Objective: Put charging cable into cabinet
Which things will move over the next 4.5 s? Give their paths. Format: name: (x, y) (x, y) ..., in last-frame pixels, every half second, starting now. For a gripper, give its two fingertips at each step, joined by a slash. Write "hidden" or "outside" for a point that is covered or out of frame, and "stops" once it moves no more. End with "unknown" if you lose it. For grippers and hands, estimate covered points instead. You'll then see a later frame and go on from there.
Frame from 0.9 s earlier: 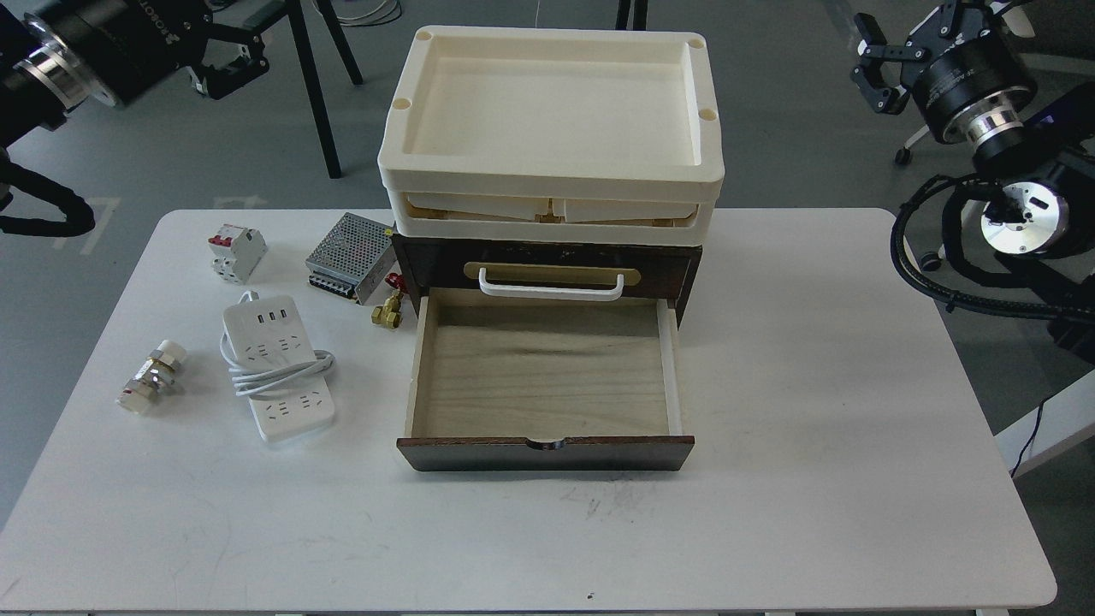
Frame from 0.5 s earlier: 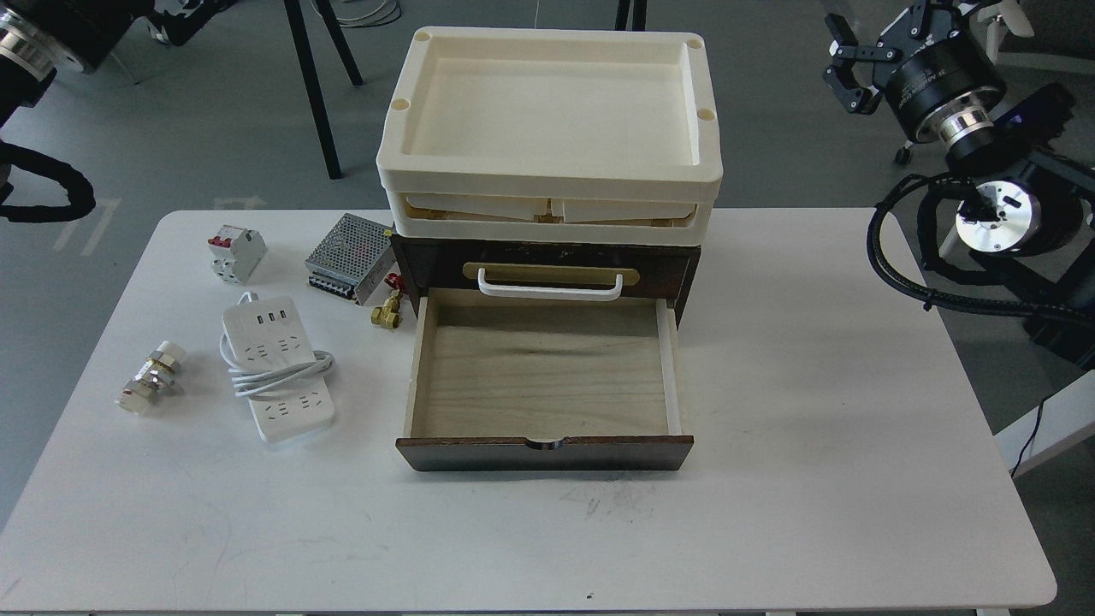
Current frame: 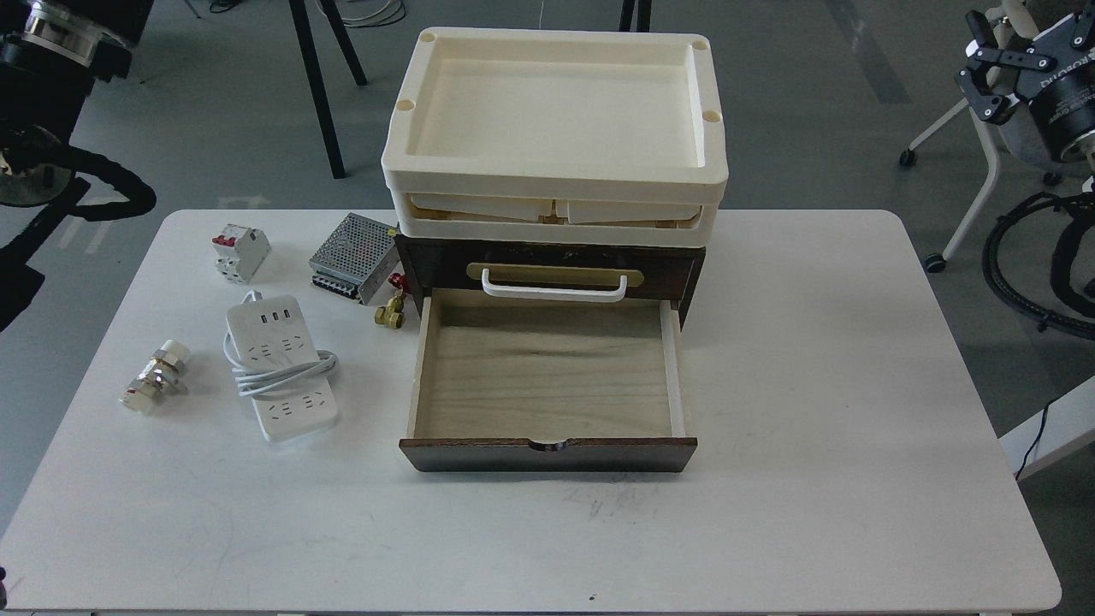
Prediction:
white power strip with coiled cable: (279, 366) (279, 366) (279, 366) (279, 367) (279, 370) (333, 357) (488, 354) (480, 341) (487, 355) (510, 391)
robot's left gripper: outside (313, 165)/(283, 174) (274, 371)/(241, 322) (303, 379)/(288, 358) (285, 368)/(285, 368) (260, 305)/(260, 305) (459, 321)/(459, 321) (465, 312)/(465, 312) (483, 318)/(472, 323) (454, 231)/(437, 260)
robot's right gripper: outside/(986, 13) (1090, 21)/(997, 89) (1087, 55)/(997, 121) (1082, 72)/(994, 137) (1079, 87)/(991, 151) (1080, 99)/(994, 163) (1081, 101)/(995, 164) (1074, 110)/(988, 172) (1071, 110)/(984, 171) (1087, 90)/(996, 150)

